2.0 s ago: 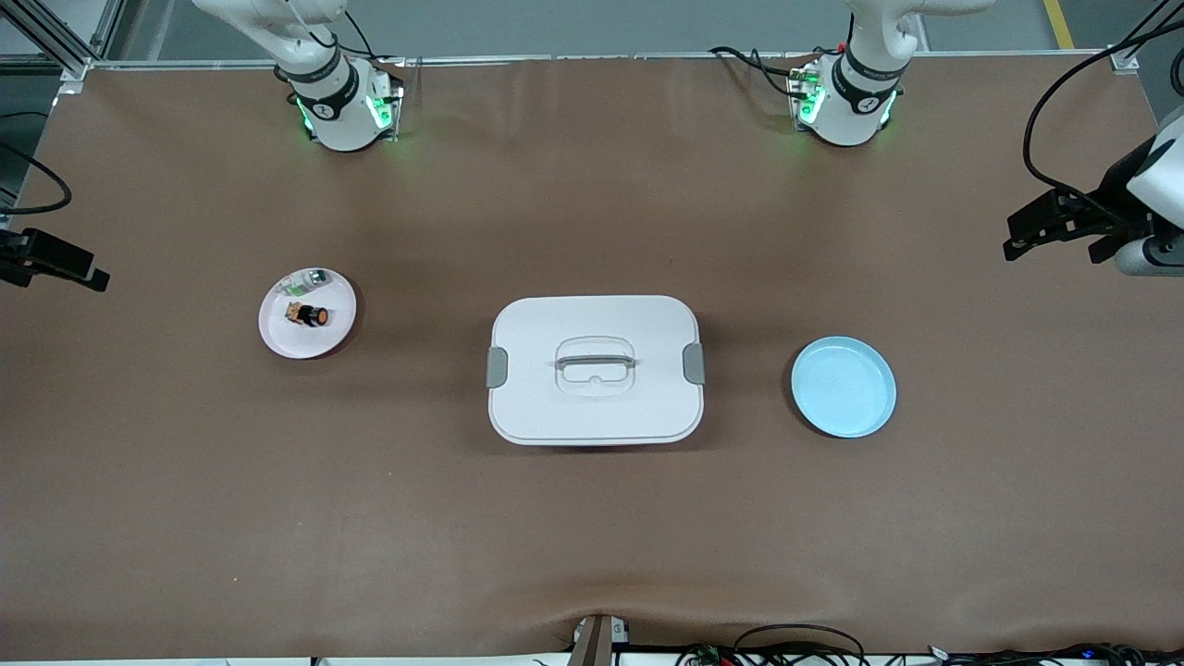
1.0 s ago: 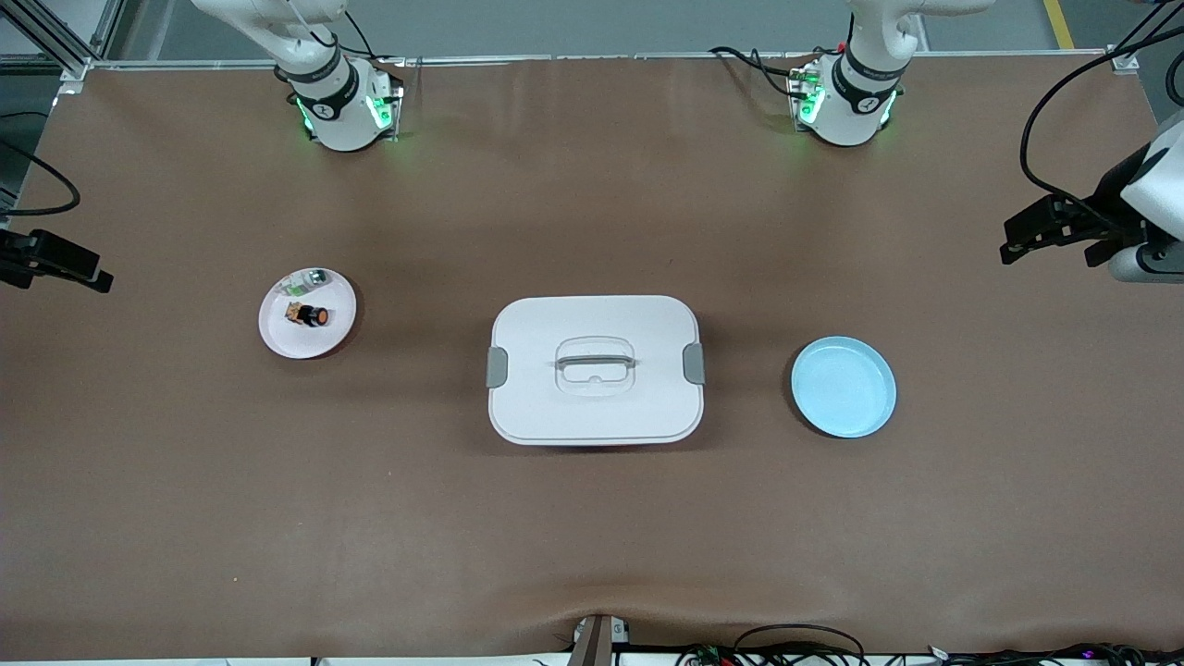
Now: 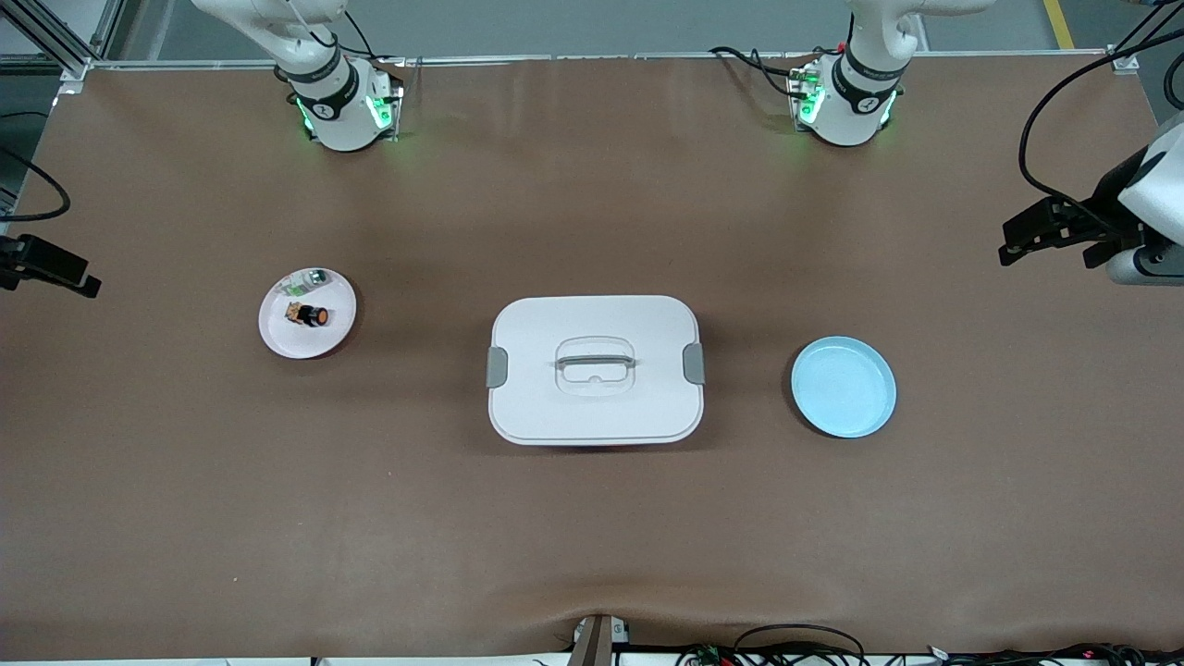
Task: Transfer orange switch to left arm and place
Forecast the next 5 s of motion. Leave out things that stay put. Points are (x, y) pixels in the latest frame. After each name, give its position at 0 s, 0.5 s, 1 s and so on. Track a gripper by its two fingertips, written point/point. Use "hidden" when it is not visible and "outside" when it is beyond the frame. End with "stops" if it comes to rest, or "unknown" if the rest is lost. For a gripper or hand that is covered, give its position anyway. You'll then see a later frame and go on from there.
robot's right gripper: (20, 282)/(94, 290) (34, 288)/(105, 296) (115, 320)/(178, 326) (165, 326)/(220, 332) (217, 305)/(267, 310) (245, 305)/(292, 310) (259, 316)/(304, 322) (268, 319)/(311, 325) (279, 317)/(321, 322) stops

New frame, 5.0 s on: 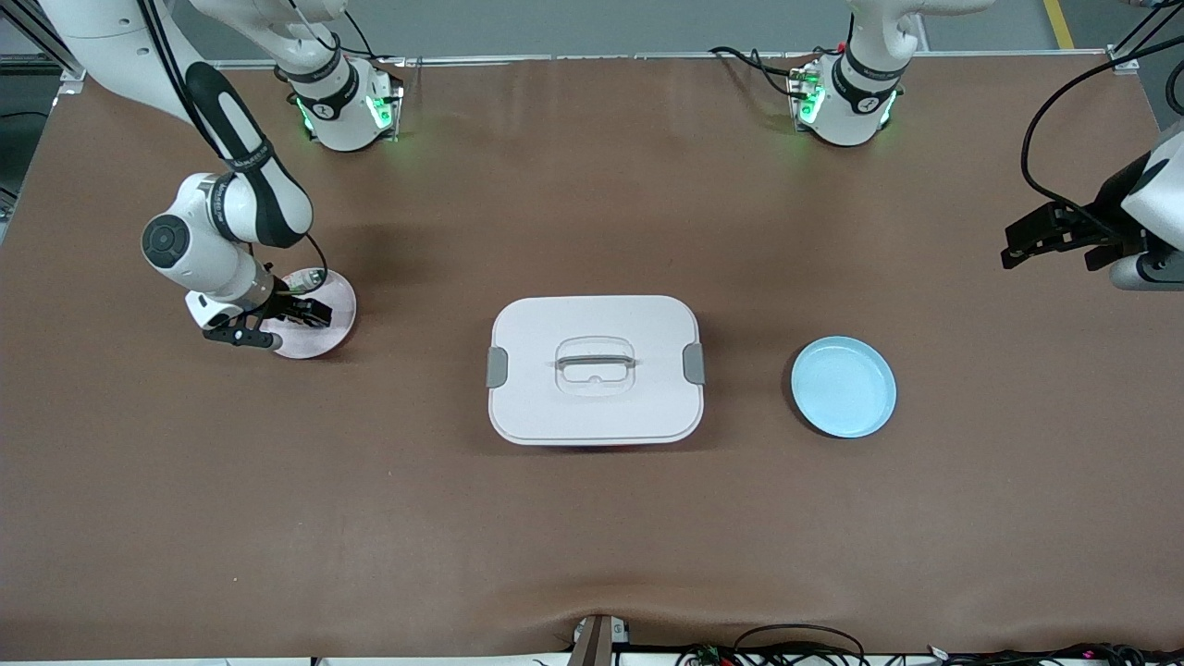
orange and black switch: (307, 314) (307, 314) (307, 314) (307, 314) (307, 314) (307, 314) (304, 298) (325, 276) (354, 255) (422, 250) (495, 253)
robot's left gripper: (1008, 262)/(1085, 263) (1008, 262)/(1085, 263) (1005, 265)/(1081, 267) (982, 259)/(1051, 264) (944, 219)/(978, 237) (854, 203)/(877, 228) (740, 211)/(767, 241) (671, 232)/(699, 258) (600, 227)/(634, 247) (543, 227)/(581, 244) (539, 244)/(577, 256)
robot's right gripper: (281, 316)/(323, 322) (286, 317)/(321, 322) (288, 318)/(320, 322) (288, 318)/(320, 322) (288, 319)/(319, 323) (288, 319)/(320, 323) (285, 304)/(317, 308) (256, 272)/(290, 282) (311, 248)/(339, 276) (413, 224)/(434, 266) (491, 232)/(508, 280)

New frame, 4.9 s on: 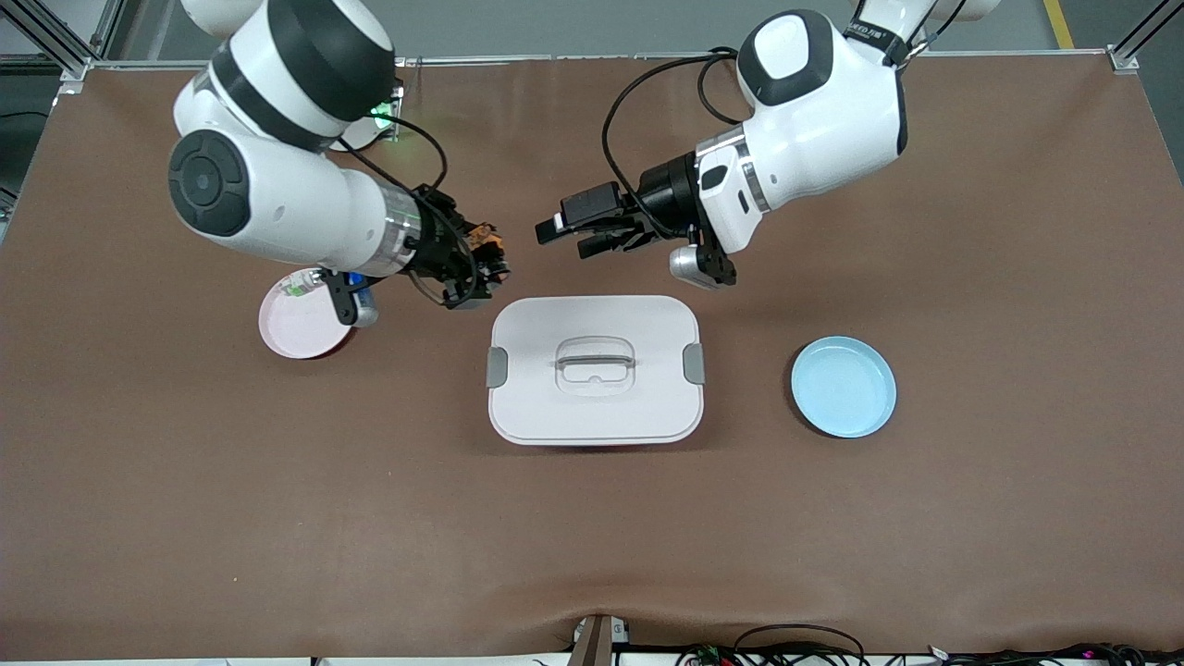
orange and black switch: (487, 252) (523, 256) (551, 261) (560, 257) (559, 259) (558, 264) (558, 267) (563, 271) (577, 271) (656, 243) (780, 229)
robot's left gripper: (538, 236)/(577, 250) (544, 268)/(580, 274) (537, 263)/(574, 270) (542, 278)/(578, 281) (542, 275)/(578, 279) (543, 278)/(562, 280) (544, 277)/(558, 279) (545, 278)/(559, 279) (563, 281)/(581, 283) (638, 250)/(658, 251) (757, 235)/(778, 233)
robot's right gripper: (476, 235)/(494, 281) (522, 227)/(536, 277) (550, 244)/(560, 294) (556, 238)/(565, 290) (555, 239)/(564, 291) (554, 248)/(563, 300) (554, 247)/(563, 299) (555, 242)/(567, 312) (466, 265)/(492, 329) (332, 290)/(383, 332) (240, 311)/(309, 329)

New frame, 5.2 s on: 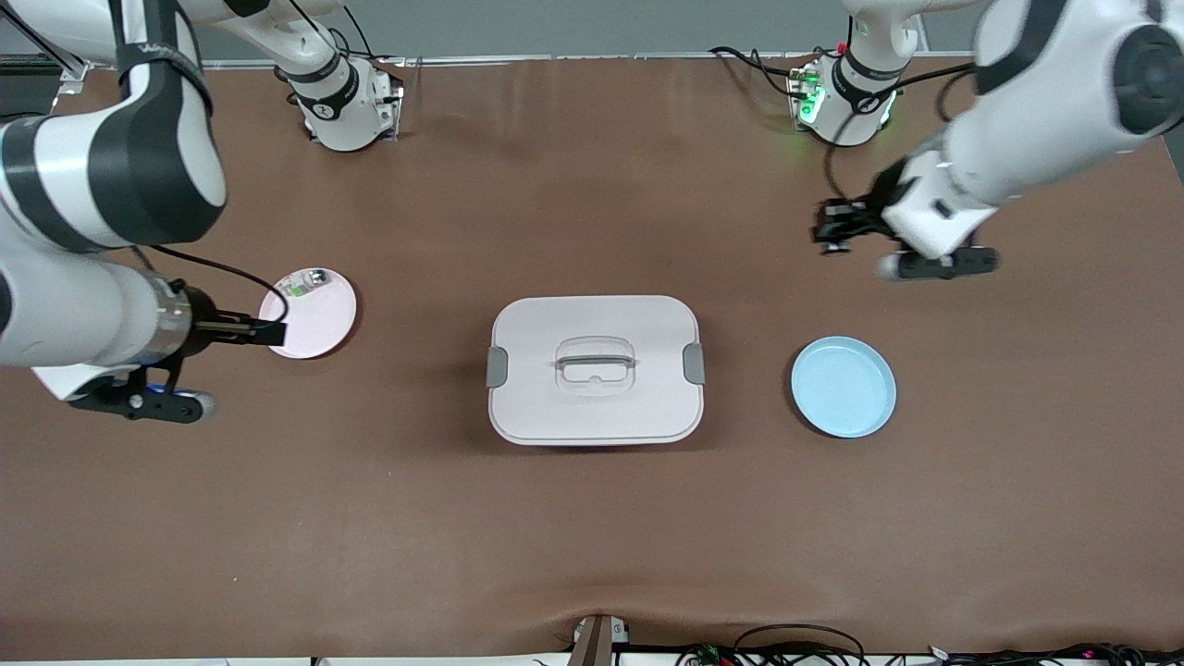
orange and black switch: (829, 228) (947, 226) (933, 256) (924, 299) (894, 327) (863, 354) (858, 374) (855, 390) (848, 387) stops
robot's left gripper: (817, 236)/(838, 235) (935, 241)/(953, 235) (932, 274)/(941, 259) (931, 318)/(932, 300) (907, 351)/(904, 333) (869, 368)/(868, 350) (871, 392)/(869, 374) (863, 400)/(860, 383) (855, 398)/(852, 381) (850, 402)/(846, 375) (860, 422)/(850, 374)
robot's right gripper: (202, 321)/(274, 332) (109, 335)/(184, 332) (73, 328)/(149, 327) (69, 312)/(144, 312) (96, 293)/(161, 294) (102, 291)/(166, 293) (60, 292)/(129, 294) (44, 278)/(116, 280) outside/(76, 269) (9, 264)/(89, 265) (24, 251)/(102, 252)

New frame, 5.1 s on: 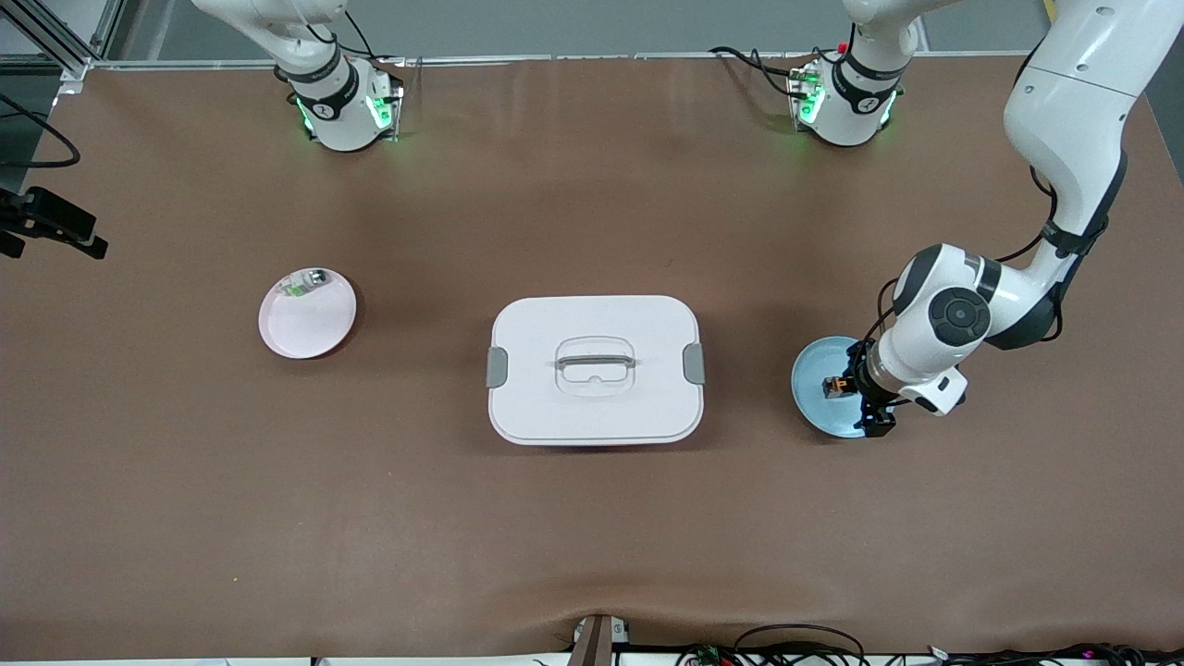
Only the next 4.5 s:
robot's left gripper: (860, 425)/(849, 377) (864, 425)/(851, 377) (870, 414)/(870, 364) (878, 375)/(906, 336) (904, 336)/(951, 316) (962, 302)/(1019, 295) (1010, 272)/(1077, 269) (1022, 273)/(1092, 270) stops

